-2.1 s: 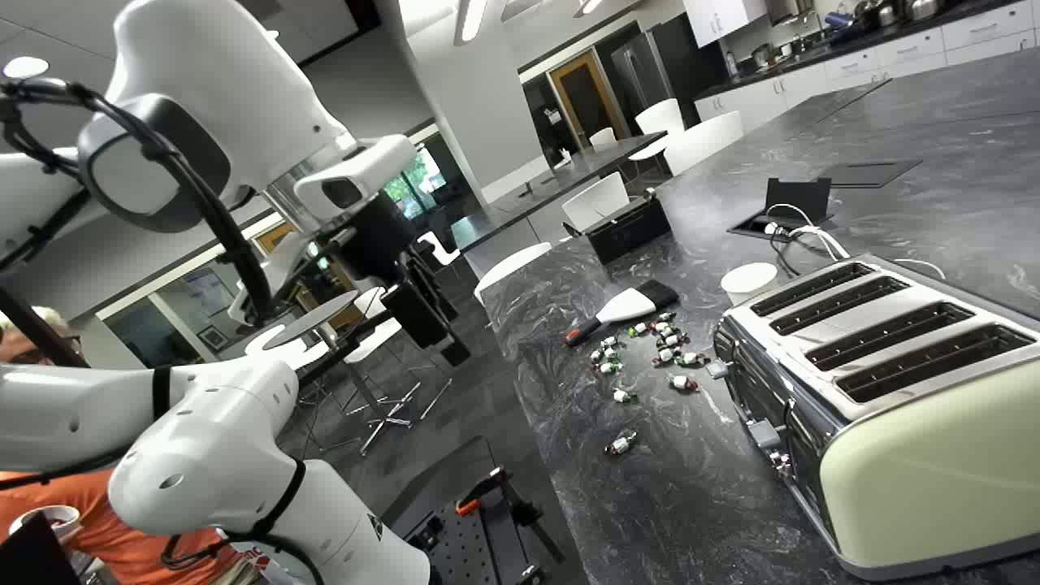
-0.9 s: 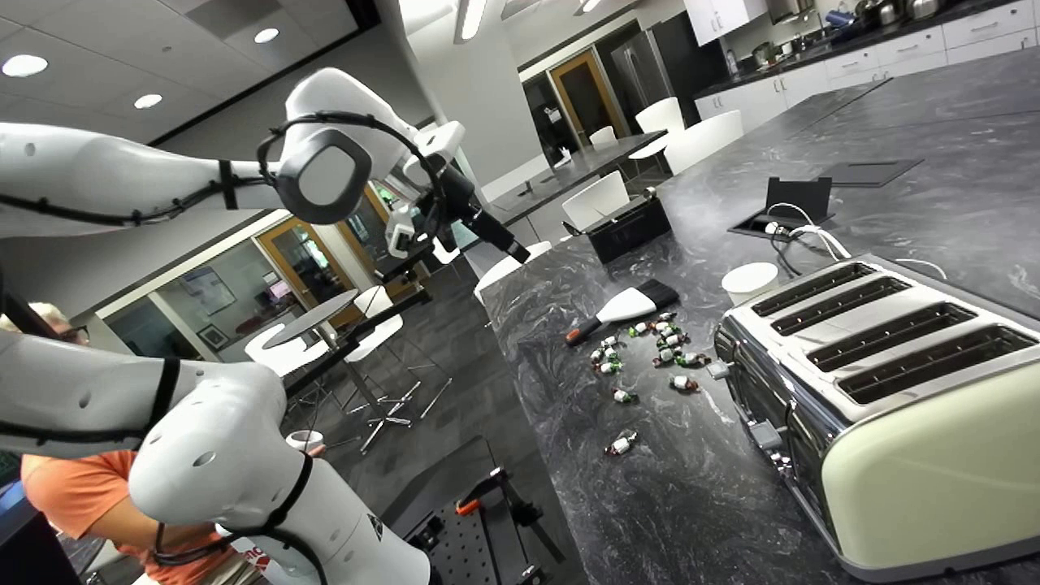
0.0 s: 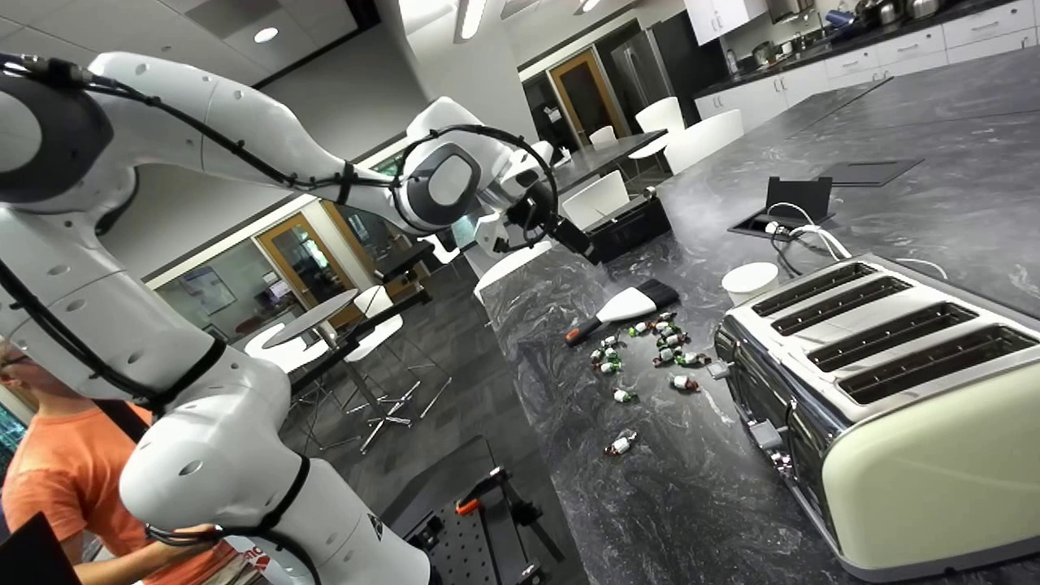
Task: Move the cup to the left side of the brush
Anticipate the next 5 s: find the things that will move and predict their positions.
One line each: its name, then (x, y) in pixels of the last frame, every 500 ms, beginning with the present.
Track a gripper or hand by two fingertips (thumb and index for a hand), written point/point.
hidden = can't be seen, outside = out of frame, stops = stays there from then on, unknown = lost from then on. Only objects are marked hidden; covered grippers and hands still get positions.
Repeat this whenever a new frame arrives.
white paper cup: (754, 294) (754, 294) (754, 294) (754, 294) (754, 294) (754, 293) (756, 289) (718, 260) (656, 236) (628, 244) (617, 254)
human hand: (213, 528)/(229, 539) (242, 542)/(250, 555) (262, 558)/(270, 571) (264, 567)/(273, 579) (265, 569)/(273, 580) (264, 567)/(272, 578) (260, 556)/(270, 569) (232, 512)/(244, 525) (227, 504)/(239, 517) (217, 501)/(228, 514) (210, 498)/(221, 511)
gripper: (598, 258)/(578, 248) (654, 246)/(632, 242) (689, 255)/(665, 250) (725, 252)/(699, 242) (740, 267)/(715, 255) (743, 274)/(731, 268) (743, 271)/(742, 270) (706, 238)/(705, 238) (634, 222)/(633, 221) (613, 233)/(612, 233) (599, 241)/(598, 241)

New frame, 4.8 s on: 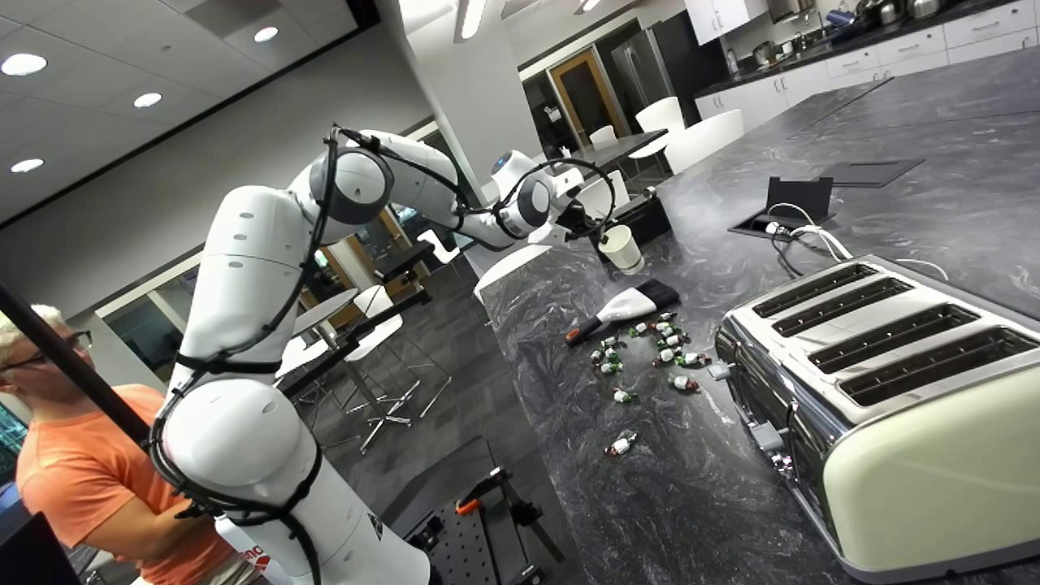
white paper cup: (621, 250) (612, 259) (603, 275) (594, 280) (565, 284) (558, 306) (557, 314) stops
human hand: (213, 499)/(224, 512) (207, 496)/(217, 510) (190, 501)/(203, 518) (156, 492)/(163, 505) (159, 492)/(166, 507) (173, 498)/(179, 513) (169, 489)/(176, 505) (149, 478)/(155, 495) (103, 511)/(111, 524) outside outside
gripper: (605, 239)/(604, 239) (594, 249)/(593, 249) (588, 263)/(587, 264) (580, 266)/(579, 266) (549, 272)/(549, 272) (542, 293)/(541, 293) (541, 302)/(540, 302) (545, 289)/(531, 291) (556, 247)/(533, 252) (574, 230)/(551, 234) (570, 248)/(545, 251)

